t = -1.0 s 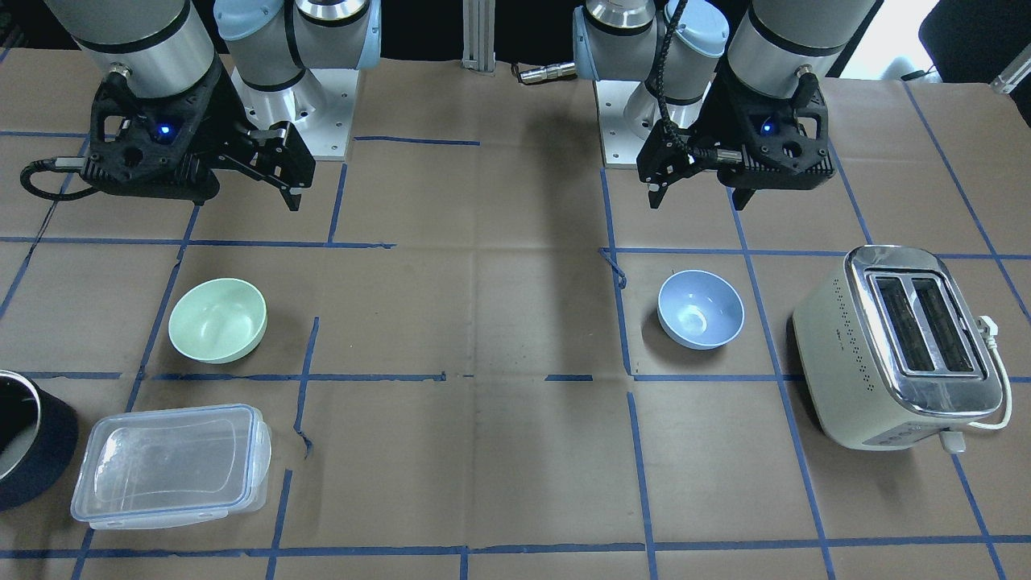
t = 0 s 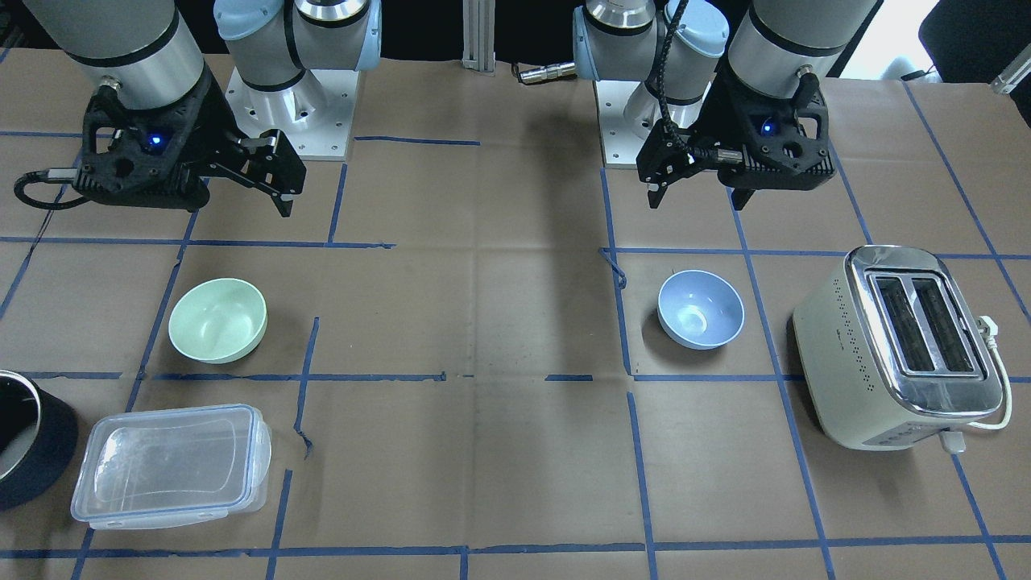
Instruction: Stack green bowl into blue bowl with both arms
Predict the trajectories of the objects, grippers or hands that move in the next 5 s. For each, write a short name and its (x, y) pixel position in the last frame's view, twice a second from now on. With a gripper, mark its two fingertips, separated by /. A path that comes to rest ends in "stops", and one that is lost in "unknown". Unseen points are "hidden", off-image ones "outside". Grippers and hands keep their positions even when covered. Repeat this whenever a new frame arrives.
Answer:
green bowl: (217, 319) (217, 319) (217, 319) (217, 319) (217, 319) (217, 319) (217, 319) (212, 315) (200, 307) (214, 299) (239, 291)
blue bowl: (701, 309) (701, 309) (701, 309) (701, 309) (701, 309) (683, 316) (648, 329) (589, 344) (502, 361) (478, 366) (478, 366)
robot's left gripper: (731, 205)/(655, 203) (715, 234)/(646, 230) (691, 294)/(633, 290) (679, 310)/(626, 306) (666, 315)/(642, 313) (655, 315)/(652, 315) (585, 331)/(581, 331) (460, 358)/(457, 358) (450, 349)/(439, 346) (486, 341)/(432, 328) (605, 266)/(533, 255)
robot's right gripper: (286, 210)/(202, 205) (189, 231)/(102, 231) (126, 257)/(47, 258) (171, 286)/(103, 286) (214, 291)/(154, 291) (217, 292)/(159, 291) (210, 304)/(161, 303) (191, 307)/(181, 307) (166, 307)/(163, 307) (131, 281)/(128, 281) (116, 250)/(113, 250)

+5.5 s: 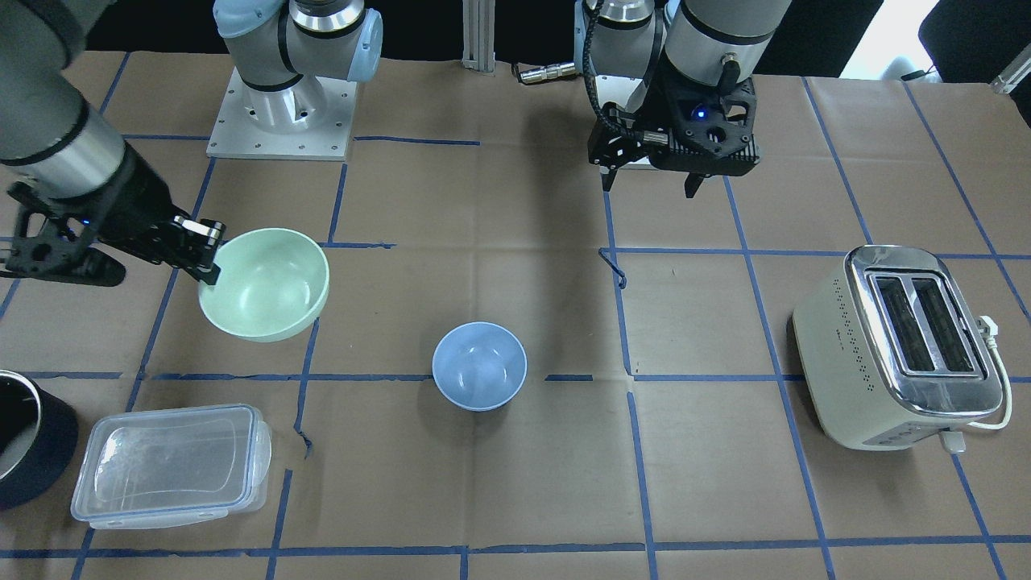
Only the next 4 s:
green bowl: (264, 284) (354, 308) (443, 332) (480, 346) (479, 354) (479, 361) stops
robot's left gripper: (683, 195)/(608, 188) (707, 203)/(632, 200) (714, 204)/(639, 201) stops
robot's right gripper: (214, 277)/(211, 277) (375, 302)/(372, 302) (436, 327)/(434, 326) (436, 338)/(433, 337) (438, 349)/(435, 348) (451, 352)/(413, 345) (389, 304)/(319, 294) (295, 221)/(218, 212) (284, 206)/(205, 196)

